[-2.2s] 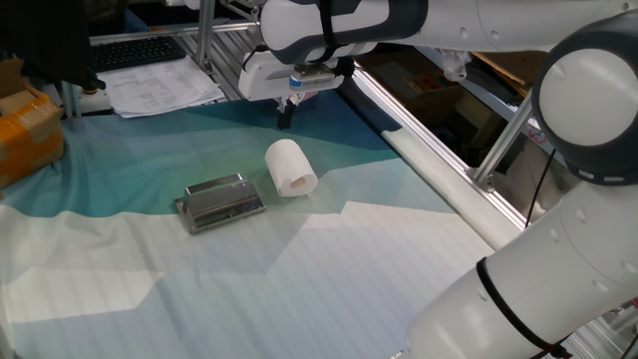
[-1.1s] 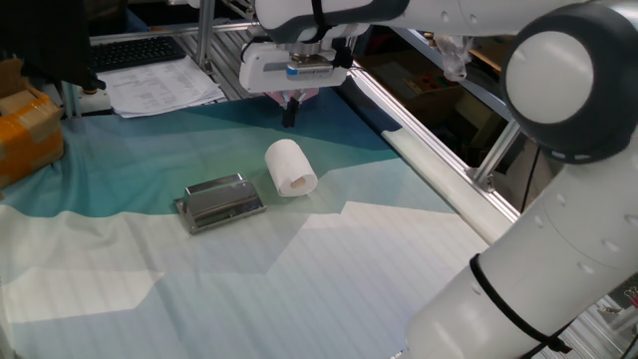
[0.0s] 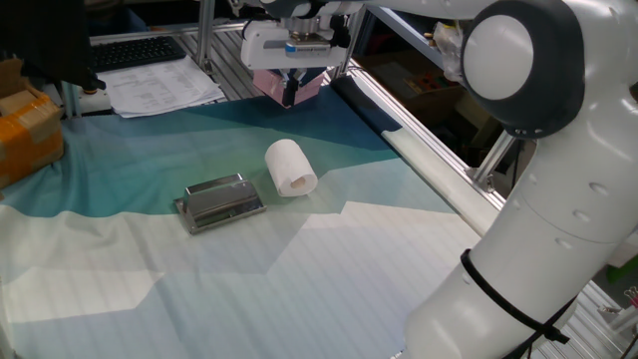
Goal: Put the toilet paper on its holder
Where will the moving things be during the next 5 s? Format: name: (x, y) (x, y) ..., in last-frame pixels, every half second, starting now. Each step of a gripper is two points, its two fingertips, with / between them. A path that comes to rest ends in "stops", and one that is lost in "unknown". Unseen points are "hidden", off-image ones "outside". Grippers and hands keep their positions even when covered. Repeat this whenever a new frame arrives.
gripper: (288, 105)/(288, 105) (288, 105)/(288, 105) (288, 105)/(288, 105) (289, 106)/(289, 106) (290, 111)/(290, 111) (289, 123)/(289, 123) (289, 126)/(289, 126) (289, 126)/(289, 126) (289, 126)/(289, 126) (308, 133)/(275, 136) (309, 151)/(278, 155)

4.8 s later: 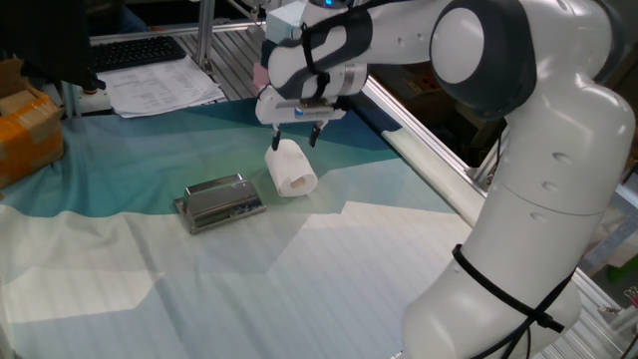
white toilet paper roll: (291, 169) (291, 169) (291, 169) (291, 169) (291, 169) (291, 168) (292, 168) (293, 168) (293, 166) (294, 160) (295, 155)
gripper: (308, 146)/(276, 149) (309, 154)/(278, 158) (308, 157)/(277, 162) (308, 162)/(277, 166) (308, 166)/(277, 170) (308, 168)/(278, 171) (309, 168)/(278, 171) (309, 168)/(278, 171) (304, 167)/(282, 169) (306, 160)/(282, 160) (306, 157)/(282, 153)

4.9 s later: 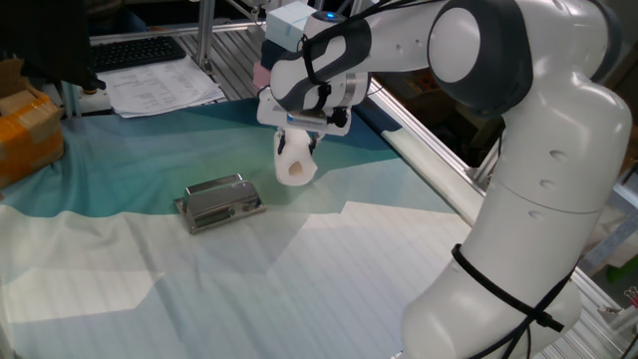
white toilet paper roll: (295, 156) (294, 155) (293, 155) (292, 154) (292, 154) (291, 155) (285, 162) (280, 167) (278, 170) (275, 172) (273, 175)
gripper: (306, 157)/(282, 154) (306, 157)/(282, 151) (305, 158)/(282, 149) (302, 159)/(282, 147) (300, 160)/(283, 145) (296, 161)/(282, 145) (289, 169)/(277, 150) (286, 173)/(274, 154) (282, 178)/(270, 158) (278, 179)/(266, 159) (277, 181)/(266, 162)

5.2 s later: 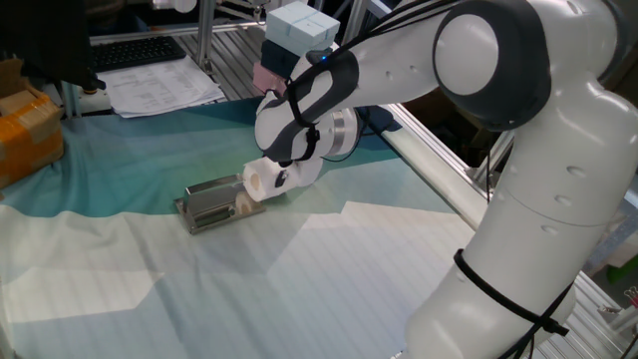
white toilet paper roll: (272, 177) (272, 177) (272, 177) (272, 177) (269, 175) (266, 174) (263, 173) (258, 172) (248, 171) (243, 175) (235, 180)
gripper: (277, 184)/(265, 165) (276, 184)/(264, 165) (277, 184)/(264, 165) (277, 184)/(264, 165) (276, 185)/(264, 166) (271, 182)/(260, 162) (267, 181)/(257, 161) (261, 179)/(251, 159) (254, 179)/(244, 158) (249, 182)/(239, 161) (241, 187)/(231, 166)

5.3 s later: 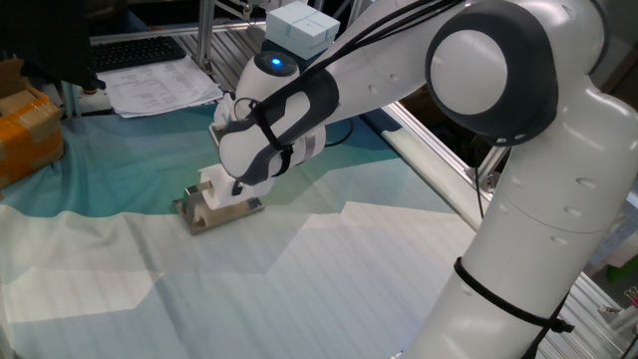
white toilet paper roll: (229, 183) (228, 186) (225, 188) (223, 191) (221, 193) (219, 196) stops
gripper: (235, 192)/(224, 170) (232, 194)/(221, 173) (232, 196)/(221, 174) (224, 204)/(212, 182) (224, 204)/(212, 182) (224, 204)/(212, 182) (230, 211)/(210, 181) (234, 212)/(209, 184) (234, 211)/(209, 183) (234, 207)/(209, 180) (235, 205)/(209, 178)

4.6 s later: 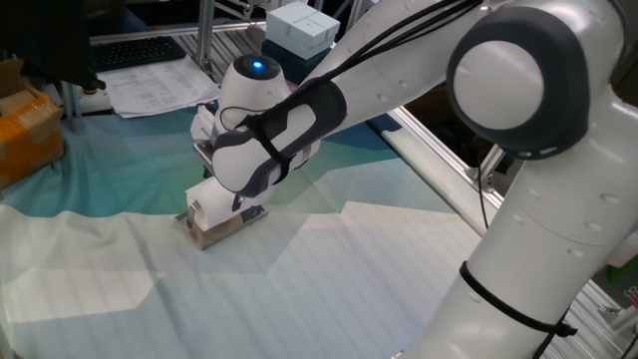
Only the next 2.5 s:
gripper: (234, 207)/(209, 179) (235, 205)/(209, 178) (238, 201)/(210, 174) (243, 190)/(210, 165) (249, 187)/(214, 165) (259, 180)/(220, 163)

